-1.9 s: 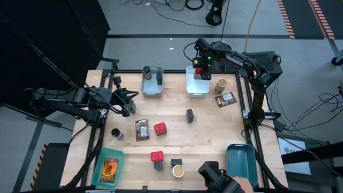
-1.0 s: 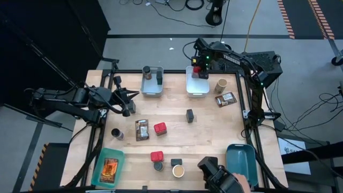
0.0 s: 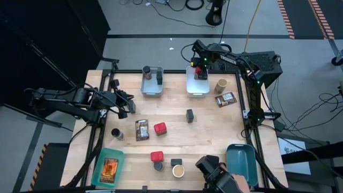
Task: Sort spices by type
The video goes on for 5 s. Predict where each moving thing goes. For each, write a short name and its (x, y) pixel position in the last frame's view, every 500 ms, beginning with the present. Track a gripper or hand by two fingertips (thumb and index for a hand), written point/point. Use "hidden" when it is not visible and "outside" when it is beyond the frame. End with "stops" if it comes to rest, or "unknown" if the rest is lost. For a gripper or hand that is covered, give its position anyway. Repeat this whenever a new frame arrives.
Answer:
hand on the right: (222, 179)/(223, 170) (221, 185)/(222, 177) (219, 189)/(222, 181) (218, 188)/(221, 180) (218, 189)/(221, 181) outside outside outside outside outside outside
robot's right gripper: (200, 75)/(200, 68) (200, 71)/(201, 64) (196, 76)/(196, 76) (199, 75)/(199, 75) (202, 75)/(202, 75) (202, 81)/(202, 81) (194, 90)/(194, 90) (186, 111)/(186, 111) (194, 119)/(194, 119) (211, 99)/(211, 99) (224, 76)/(224, 76)

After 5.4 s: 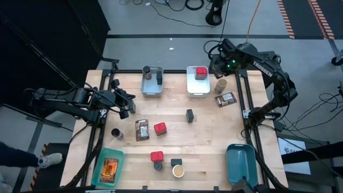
robot's right gripper: (224, 75)/(224, 74) (219, 76)/(227, 73) (218, 82)/(227, 79) (217, 83)/(226, 81) (217, 82)/(226, 79) (219, 80)/(229, 78) (219, 81)/(228, 79) (218, 83)/(227, 80) (216, 84)/(225, 82) (217, 84)/(224, 82) (214, 81)/(220, 76)

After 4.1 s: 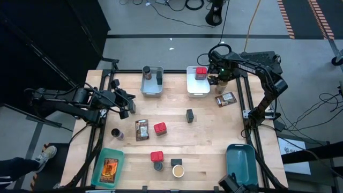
robot's right gripper: (216, 84)/(225, 82) (217, 83)/(224, 81) (212, 86)/(218, 81) (213, 129)/(216, 121) (226, 153)/(231, 145) (237, 161)/(243, 154) (234, 156)/(240, 150) (230, 155)/(237, 148) (230, 155)/(236, 149) (227, 155)/(235, 148) (230, 155)/(238, 148)

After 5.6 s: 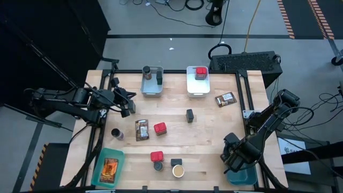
robot's left gripper: (136, 93)/(137, 94) (136, 93)/(137, 94) (136, 93)/(137, 94) (137, 94)/(137, 95) (137, 94)/(137, 95) (137, 94)/(137, 95) (137, 94)/(137, 95) (137, 94)/(137, 95) (137, 95)/(138, 96) (141, 106)/(141, 107) (137, 115)/(138, 115)
robot's right gripper: (229, 154)/(238, 148) (219, 146)/(230, 140) (213, 135)/(222, 128) (210, 144)/(213, 141) (219, 148)/(219, 147) (222, 148)/(222, 148) (224, 147)/(224, 147) (212, 140)/(212, 140) (189, 126)/(189, 126) (188, 120)/(188, 120) (192, 107)/(192, 107)

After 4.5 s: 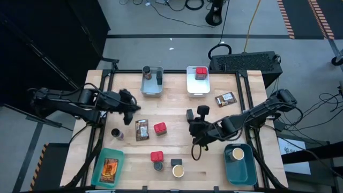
robot's left gripper: (141, 109)/(141, 109) (136, 115)/(137, 116) (134, 119)/(135, 119) (133, 112)/(133, 112) (125, 107)/(125, 107) (134, 123)/(134, 123) (139, 122)/(139, 123) (142, 113)/(142, 113) (142, 104)/(142, 105) (143, 103)/(143, 103) (142, 101)/(143, 102)
robot's right gripper: (188, 119)/(188, 119) (193, 105)/(193, 105) (205, 92)/(205, 92) (201, 94)/(201, 94) (202, 96)/(202, 96) (202, 96)/(202, 96) (202, 96)/(202, 96) (203, 91)/(203, 91) (215, 95)/(215, 95) (203, 107)/(203, 107) (193, 107)/(193, 107)

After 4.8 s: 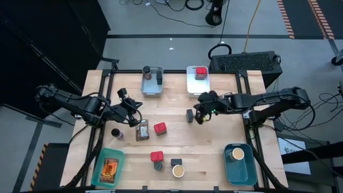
robot's left gripper: (143, 103)/(143, 103) (142, 101)/(142, 102) (142, 101)/(142, 102) (142, 101)/(142, 102) (142, 101)/(143, 102) (142, 100)/(142, 101) (135, 87)/(135, 88) (131, 83)/(132, 83) (132, 84)/(132, 84) (147, 103)/(147, 103) (157, 100)/(157, 105)
robot's right gripper: (193, 106)/(193, 106) (198, 107)/(198, 107) (191, 115)/(195, 112) (188, 117)/(196, 111) (188, 118)/(192, 114) (185, 112)/(187, 109) (167, 84)/(168, 80) (157, 75)/(160, 72) (159, 78)/(161, 75) (163, 83)/(164, 80) (175, 93)/(175, 89)

